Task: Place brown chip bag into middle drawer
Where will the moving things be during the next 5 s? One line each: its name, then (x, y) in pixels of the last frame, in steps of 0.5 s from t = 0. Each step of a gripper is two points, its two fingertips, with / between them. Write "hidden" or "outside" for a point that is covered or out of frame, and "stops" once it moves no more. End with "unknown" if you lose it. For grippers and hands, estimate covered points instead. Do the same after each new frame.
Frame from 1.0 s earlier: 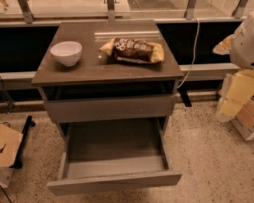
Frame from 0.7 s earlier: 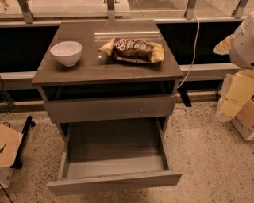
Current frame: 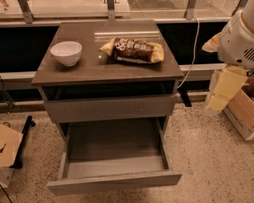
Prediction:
robot gripper: (210, 113)/(203, 48) (190, 109)/(196, 49) (174, 102)/(186, 46) (164, 96)/(179, 42) (150, 89)/(167, 43) (137, 84)/(156, 44) (138, 86)/(158, 47) (133, 76)/(153, 45) (127, 66)/(147, 44) (126, 59)/(144, 42) (128, 58)/(144, 44)

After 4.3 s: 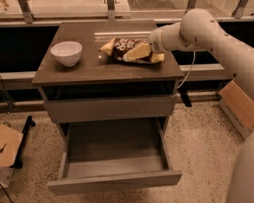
brown chip bag: (133, 51) (132, 51) (131, 52) (129, 52) (127, 48) (127, 47) (129, 66) (129, 94) (127, 107) (126, 115) (128, 129)
robot gripper: (125, 59)/(144, 41) (128, 59)/(144, 43) (130, 58)/(144, 46) (132, 57)/(143, 47) (133, 51)/(143, 41) (134, 48)/(145, 37) (137, 66)/(148, 53) (137, 93)/(147, 81) (135, 105)/(144, 94) (133, 114)/(142, 103) (133, 127)/(142, 118)

